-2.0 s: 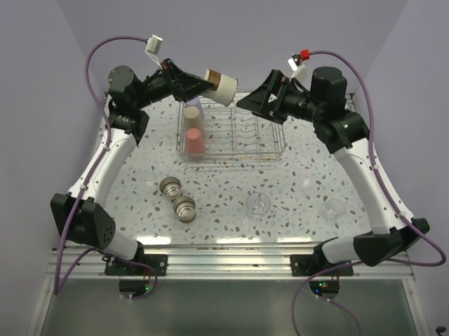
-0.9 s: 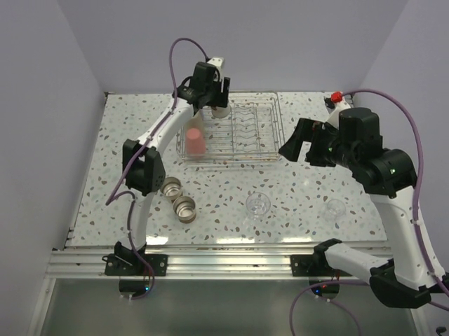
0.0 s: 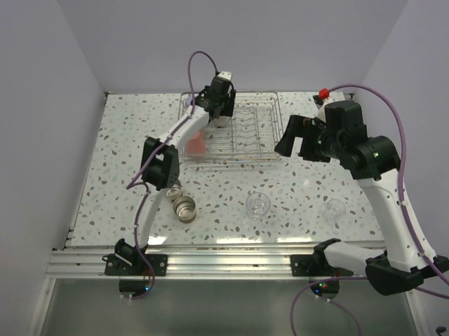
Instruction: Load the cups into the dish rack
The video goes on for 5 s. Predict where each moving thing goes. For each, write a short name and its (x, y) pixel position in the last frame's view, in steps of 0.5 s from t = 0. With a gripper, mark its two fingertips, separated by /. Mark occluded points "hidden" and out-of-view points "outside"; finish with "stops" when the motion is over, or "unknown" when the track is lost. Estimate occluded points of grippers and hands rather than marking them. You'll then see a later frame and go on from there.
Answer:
cream cup with brown band: (171, 189) (171, 189) (171, 189) (171, 189) (171, 189) (172, 189) (181, 145) (191, 102) (196, 83) (198, 82) (201, 87)
robot's left gripper: (212, 108)/(228, 110) (212, 101)/(233, 104) (180, 72)/(208, 70) (163, 170)/(181, 169) (177, 184)/(188, 184) (181, 190)/(181, 190) (184, 145)/(184, 145) (182, 91)/(182, 91) (190, 83)/(190, 83) (192, 84)/(192, 84) (193, 85)/(193, 85)
robot's right gripper: (276, 148)/(303, 151) (276, 150)/(302, 154) (269, 146)/(294, 148) (227, 150)/(250, 145) (223, 150)/(247, 145) (224, 150)/(247, 146) (216, 134)/(239, 132) (211, 79)/(223, 90) (207, 75)/(216, 88) (205, 73)/(212, 85) (204, 78)/(210, 88)

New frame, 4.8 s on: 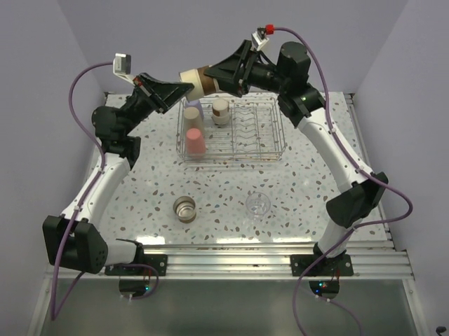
cream cup with brown band: (199, 82) (204, 92) (221, 102) (220, 119) (223, 125) (220, 129) stops
robot's left gripper: (193, 84)/(193, 84) (192, 92)/(195, 90) (171, 123)/(186, 116) (158, 135)/(176, 130) (156, 143)/(175, 139) (157, 148)/(176, 144) (157, 148)/(176, 145) (158, 147)/(176, 143) (181, 163)/(196, 164) (193, 202)/(207, 205) (188, 206)/(203, 208)
robot's right gripper: (205, 73)/(210, 83) (210, 82)/(217, 92) (221, 95)/(237, 99) (213, 113)/(231, 112) (217, 118)/(234, 116) (214, 125)/(230, 123) (213, 122)/(230, 120) (209, 122)/(231, 120) (212, 99)/(238, 100) (238, 116)/(265, 117) (241, 125)/(268, 125)

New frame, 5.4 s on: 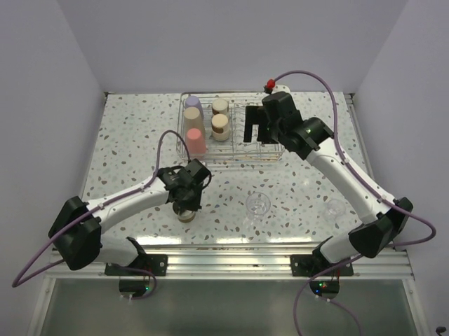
cream cup with brown band: (184, 210) (197, 181) (205, 123) (215, 96) (222, 92) (222, 96) (221, 98) (224, 104) (227, 106) (225, 110) (224, 132)
robot's left gripper: (195, 209)/(196, 209) (205, 181)/(205, 182) (203, 119)/(204, 119) (213, 95)/(213, 95) (212, 94)/(212, 94) (213, 95)/(213, 95) (215, 95)/(214, 95) (212, 102)/(217, 100) (193, 106)/(210, 101) (158, 109)/(183, 104) (146, 130)/(172, 126)
robot's right gripper: (246, 133)/(273, 133) (252, 135)/(280, 134) (252, 99)/(279, 103) (238, 80)/(254, 90) (232, 83)/(247, 94) (224, 84)/(236, 95) (223, 86)/(232, 96) (224, 95)/(235, 105) (227, 100)/(241, 108) (216, 99)/(234, 101) (217, 125)/(236, 122)

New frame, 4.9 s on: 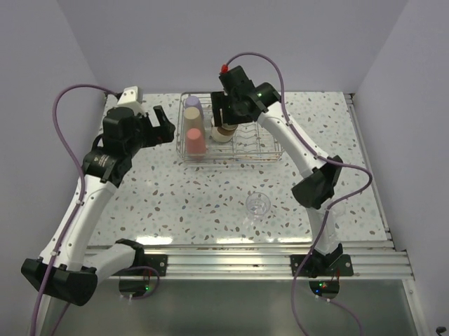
cream cup with brown band: (224, 130) (222, 139) stops
clear tumbler: (257, 206) (257, 206) (257, 206) (257, 206) (257, 206) (257, 206) (257, 206) (257, 206) (257, 206) (257, 206) (251, 199)
robot's left gripper: (147, 130)/(173, 126) (146, 131)/(172, 128) (149, 132)/(175, 129) (152, 133)/(177, 130) (154, 132)/(180, 130) (155, 131)/(180, 129) (158, 127)/(183, 126) (208, 152)/(231, 161) (231, 184)/(249, 195) (240, 195)/(253, 203) (246, 199)/(246, 200)
robot's right gripper: (217, 123)/(236, 121) (215, 134)/(232, 131) (212, 139)/(229, 135) (213, 141)/(230, 137) (213, 141)/(230, 138) (210, 142)/(231, 138) (218, 125)/(243, 121) (258, 131)/(286, 130) (274, 145)/(303, 144) (275, 146)/(303, 145) (268, 141)/(296, 140)

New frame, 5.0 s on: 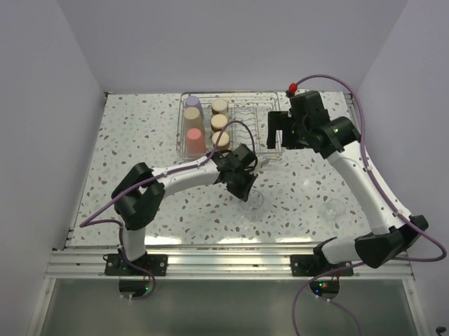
clear tumbler: (251, 202) (241, 159) (226, 103) (214, 95) (204, 92) (198, 94) (204, 94) (212, 96) (213, 96) (224, 94) (252, 85)
robot's left gripper: (246, 200)/(246, 200) (234, 156)/(235, 156) (218, 102)/(219, 102) (210, 95)/(210, 95) (200, 92)/(200, 92) (196, 94)/(196, 93) (205, 97)/(204, 96) (212, 97)/(212, 96) (215, 99)/(215, 98) (211, 114)/(206, 107) (173, 113)/(188, 107)
robot's right gripper: (269, 142)/(296, 141) (257, 115)/(285, 116) (240, 82)/(259, 93) (229, 83)/(239, 99) (229, 72)/(233, 86) (209, 79)/(216, 91) (204, 85)/(214, 97) (205, 84)/(216, 96) (208, 86)/(215, 95) (219, 79)/(228, 89) (252, 68)/(269, 75)

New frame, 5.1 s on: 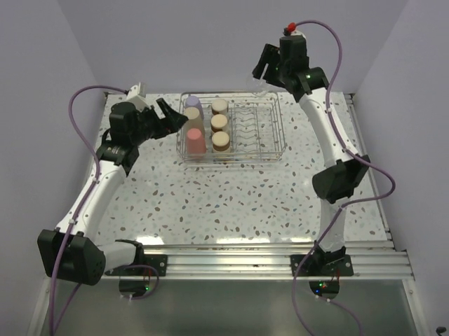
clear tumbler: (258, 83) (264, 108) (263, 115) (262, 117) (263, 117) stops
robot's left gripper: (169, 123)/(186, 118) (164, 138)/(183, 134) (164, 138)/(183, 134) (164, 139)/(183, 135) (165, 139)/(184, 135) (165, 137)/(184, 133) (184, 134)/(203, 133) (232, 136)/(248, 140) (233, 138)/(248, 143) (229, 134)/(244, 139) (226, 133)/(241, 138)
robot's right gripper: (256, 72)/(273, 78) (261, 99)/(278, 101) (259, 107)/(275, 107) (258, 109)/(274, 109) (256, 109)/(277, 109) (258, 94)/(281, 95) (297, 102)/(326, 110) (317, 181)/(343, 191) (324, 197)/(343, 207) (322, 196)/(333, 202) (327, 199)/(327, 199)

